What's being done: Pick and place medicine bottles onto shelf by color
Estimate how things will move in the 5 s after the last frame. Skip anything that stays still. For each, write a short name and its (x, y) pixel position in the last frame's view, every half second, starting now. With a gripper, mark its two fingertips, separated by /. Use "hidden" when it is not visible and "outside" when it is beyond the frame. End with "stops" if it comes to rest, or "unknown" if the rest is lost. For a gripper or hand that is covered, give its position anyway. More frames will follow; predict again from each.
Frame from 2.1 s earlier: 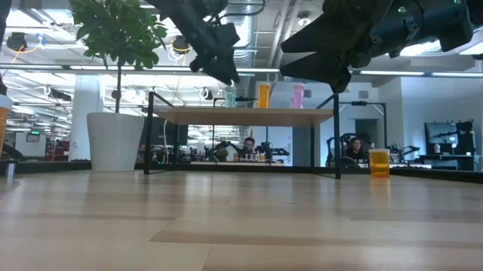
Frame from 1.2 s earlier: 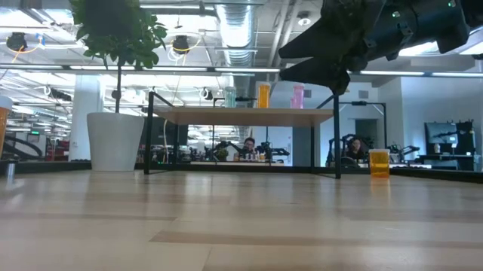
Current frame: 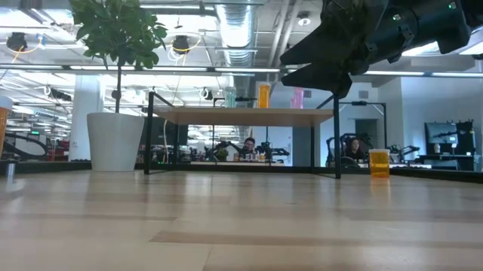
green pill bottle: hidden hidden hidden (32, 111) hidden hidden hidden hidden hidden hidden (235, 0)
robot's left gripper: outside outside outside outside (118, 36)/(119, 25) outside outside (240, 5)/outside outside outside (227, 23)/(227, 4)
robot's right gripper: (279, 62)/(282, 84) (279, 63)/(282, 85) (280, 65)/(282, 86) (280, 67)/(283, 87) (273, 13)/(273, 42) outside outside outside outside outside outside/(229, 1)

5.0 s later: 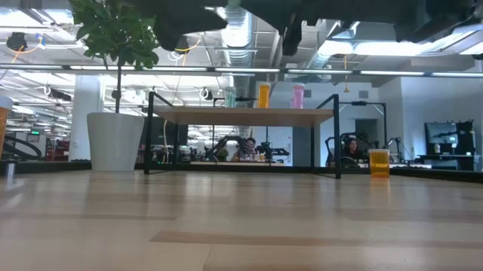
green pill bottle: (235, 0) (233, 2) (233, 2) (233, 3) (233, 3) (233, 2) (233, 2) (231, 1) (228, 1) (225, 1) (224, 1)
robot's left gripper: (227, 23)/(227, 4) outside (226, 7)/outside (232, 7)/outside (234, 11)/outside (239, 5)/outside (240, 3)/outside (240, 6)/outside (238, 2)/outside outside outside
robot's right gripper: outside/(229, 1) outside/(229, 9) outside/(229, 11) outside/(229, 11) outside/(229, 11) outside/(229, 9) outside/(229, 9) outside/(229, 9) outside/(228, 10) outside/(220, 6) outside/(220, 8)

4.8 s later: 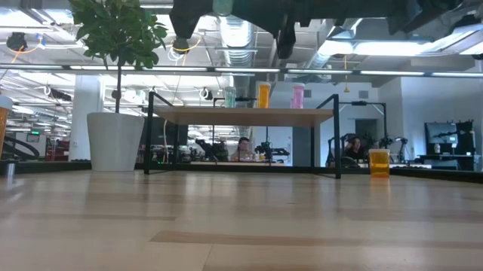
green pill bottle: (223, 1) (224, 1) (227, 4) (230, 6) (233, 35) (231, 72) (230, 89) (229, 91) stops
robot's left gripper: outside outside outside outside (236, 37)/(240, 32) (240, 70)/(245, 68) (230, 84)/(235, 83) (228, 89)/(233, 88) (229, 90)/(234, 88) (227, 92)/(235, 88) (224, 83)/(233, 78)
robot's right gripper: outside/(220, 7) outside/(221, 9) outside/(221, 7) outside/(226, 23) outside/(266, 29) outside/(273, 17) outside/(276, 8) stops

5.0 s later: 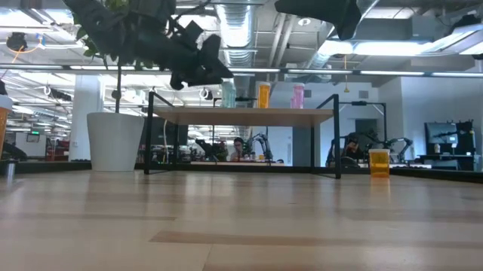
robot's left gripper: (224, 83)/(233, 78) (213, 43)/(220, 34) (203, 19)/(206, 8) (196, 37)/(196, 24) (196, 35)/(195, 21) (192, 27)/(190, 13) stops
robot's right gripper: outside/(277, 10) outside/(298, 30) (353, 87)/(364, 101) (377, 140)/(398, 143) (378, 144)/(403, 144) (373, 146)/(395, 144) (377, 158)/(400, 157) (375, 158)/(393, 158) (374, 158)/(385, 158) (378, 156)/(387, 158) (376, 154)/(396, 154)

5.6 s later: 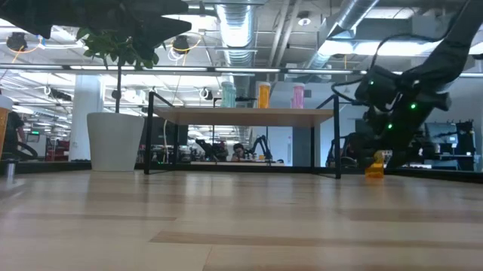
wide orange pill bottle: (374, 163) (372, 154) (370, 145) (352, 87) (309, 49) (274, 42) (264, 33) (254, 28) stops
robot's left gripper: (192, 26)/(188, 10) (192, 26)/(188, 10) (191, 23)/(185, 4) (199, 41)/(191, 19) (258, 43)/(254, 6) (276, 45)/(277, 1) (276, 41)/outside (276, 44)/outside (278, 35)/outside (278, 29)/(279, 2) (278, 29)/(279, 3)
robot's right gripper: (359, 169)/(388, 168) (362, 176)/(381, 175) (370, 162)/(383, 164) (346, 98)/(350, 112) (299, 57)/(302, 74) (265, 57)/(270, 75) (254, 44)/(260, 65) (245, 37)/(252, 57) (243, 41)/(250, 60) stops

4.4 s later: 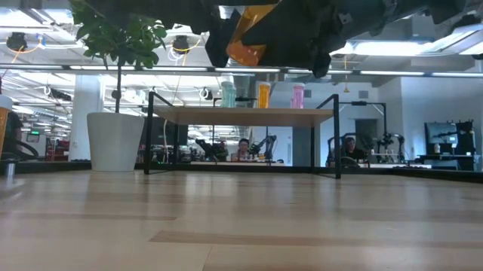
wide orange pill bottle: (253, 28) (253, 29) (244, 32) (198, 20) (192, 65) (203, 88) (201, 96) (199, 97) stops
robot's left gripper: (278, 31)/(279, 1) (278, 29)/(279, 2) (268, 33)/(269, 10) (209, 16)/(217, 8) (194, 60)/(205, 55) (205, 84)/(216, 80) (199, 94)/(211, 91) (199, 96)/(210, 94) (199, 97)/(211, 95) (199, 98)/(215, 95) (193, 75)/(210, 71)
robot's right gripper: (243, 43)/(250, 61) (243, 43)/(250, 62) (250, 51)/(259, 75) (270, 52)/(277, 75) stops

